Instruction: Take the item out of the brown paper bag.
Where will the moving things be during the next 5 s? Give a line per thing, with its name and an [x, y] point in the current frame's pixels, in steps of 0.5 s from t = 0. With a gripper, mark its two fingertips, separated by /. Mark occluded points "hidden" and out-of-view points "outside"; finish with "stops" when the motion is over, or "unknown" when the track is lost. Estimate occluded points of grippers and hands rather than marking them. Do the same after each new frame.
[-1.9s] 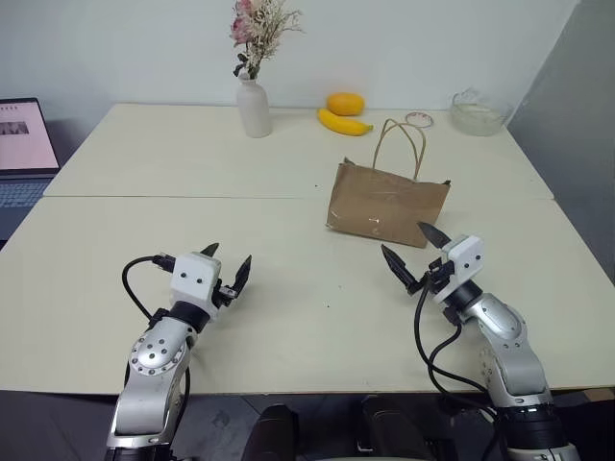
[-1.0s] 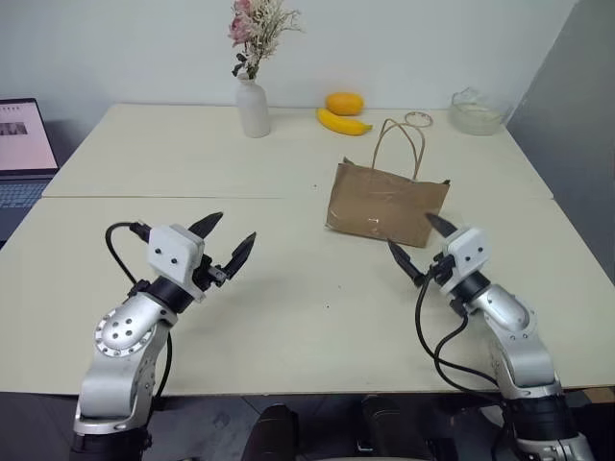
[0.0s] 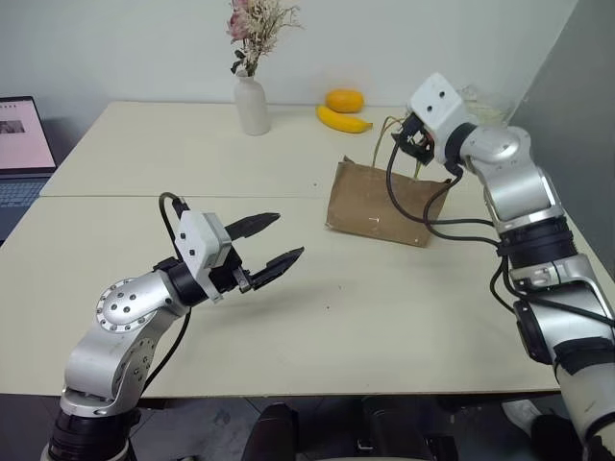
brown paper bag: [387, 201] [383, 198] [349, 186] [300, 195] [302, 196] [305, 195] [305, 203] [305, 204] [309, 205] [310, 204] [309, 211]
left gripper: [280, 215]/[304, 248] [273, 221]/[298, 251] [253, 234]/[279, 262] [251, 237]/[278, 264] [222, 233]/[254, 256] [204, 229]/[239, 252] [205, 226]/[240, 250] [213, 224]/[247, 249] [213, 197]/[236, 211] [242, 139]/[247, 144] [276, 163]/[277, 166]
right gripper: [420, 114]/[392, 134] [392, 114]/[387, 119] [352, 89]/[346, 94] [302, 99]/[296, 104] [301, 100]/[295, 104] [299, 101]/[292, 108] [305, 115]/[290, 132] [319, 119]/[293, 143] [361, 165]/[339, 203] [372, 214]/[347, 254] [381, 230]/[352, 269]

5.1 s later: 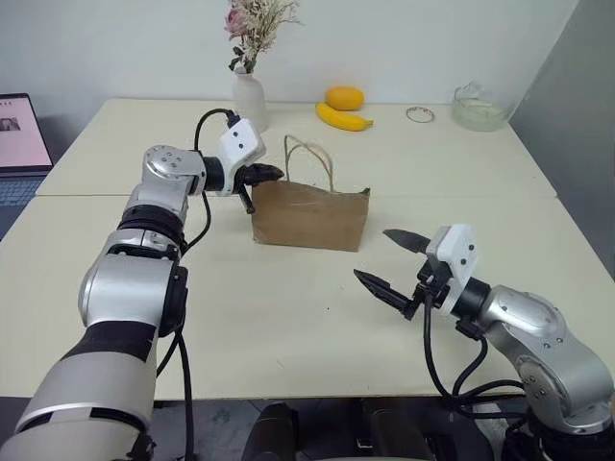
brown paper bag: [309, 212] [302, 234] [304, 271] [305, 272] [306, 273] [308, 264] [313, 242] [313, 240] [313, 240] [320, 227] [327, 222]
left gripper: [283, 172]/[283, 175] [263, 230]/[264, 234] [266, 279]/[262, 291] [269, 307]/[259, 329] [283, 313]/[272, 340] [298, 291]/[291, 311] [312, 240]/[311, 244] [312, 233]/[311, 237] [310, 233]/[309, 237] [311, 204]/[312, 208] [310, 185]/[311, 189]
right gripper: [382, 231]/[354, 270] [391, 244]/[367, 286] [384, 266]/[367, 313] [374, 293]/[364, 347] [369, 305]/[363, 362] [364, 309]/[360, 366] [352, 314]/[351, 375] [325, 301]/[332, 363] [299, 297]/[310, 345] [316, 308]/[318, 319] [322, 307]/[321, 311]

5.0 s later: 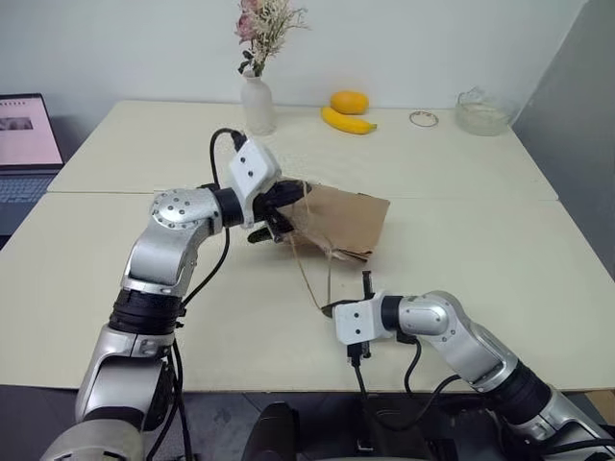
brown paper bag: [327, 222] [325, 216] [317, 213] [306, 212] [299, 212] [300, 216] [298, 217] [297, 219] [298, 220] [297, 215] [296, 207]
red ketchup bottle: hidden [307, 219] [303, 218] [299, 217] [298, 217] [300, 219] [299, 221] [300, 222] [302, 224] [298, 222] [296, 198]
left gripper: [310, 185]/[311, 189] [307, 149]/[309, 152] [302, 130]/[304, 134] [295, 113]/[298, 118] [294, 108]/[298, 113] [297, 116]/[299, 120] [295, 116]/[298, 120] [293, 115]/[296, 119] [294, 117]/[297, 121] [290, 118]/[294, 123] [286, 120]/[289, 126]
right gripper: [322, 307]/[321, 311] [336, 301]/[336, 305] [335, 303]/[337, 307] [333, 307]/[334, 311] [325, 300]/[325, 311] [326, 238]/[322, 286] [308, 200]/[301, 248] [293, 201]/[291, 244] [296, 204]/[298, 241] [299, 202]/[305, 238] [313, 179]/[311, 224]

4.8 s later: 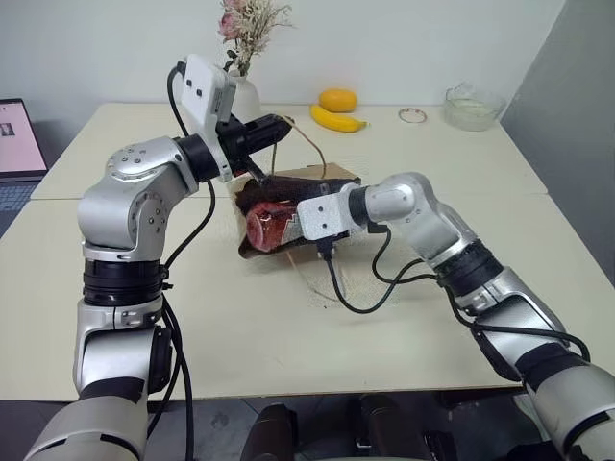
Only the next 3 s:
brown paper bag: [297, 208] [295, 205] [293, 205] [294, 205] [289, 201] [282, 192] [282, 185]
red ketchup bottle: [288, 222] [308, 162] [421, 198] [435, 223] stops
left gripper: [288, 119]/[291, 125] [283, 122]/[286, 128] [281, 124]/[284, 129] [283, 128]/[286, 134] [271, 116]/[274, 121] [244, 118]/[267, 146] [193, 156]/[229, 182]
right gripper: [304, 198]/[307, 236] [327, 151]/[316, 205] [433, 188]/[421, 221] [446, 202]/[439, 240] [388, 211]/[370, 252] [365, 208]/[341, 247] [369, 214]/[341, 250]

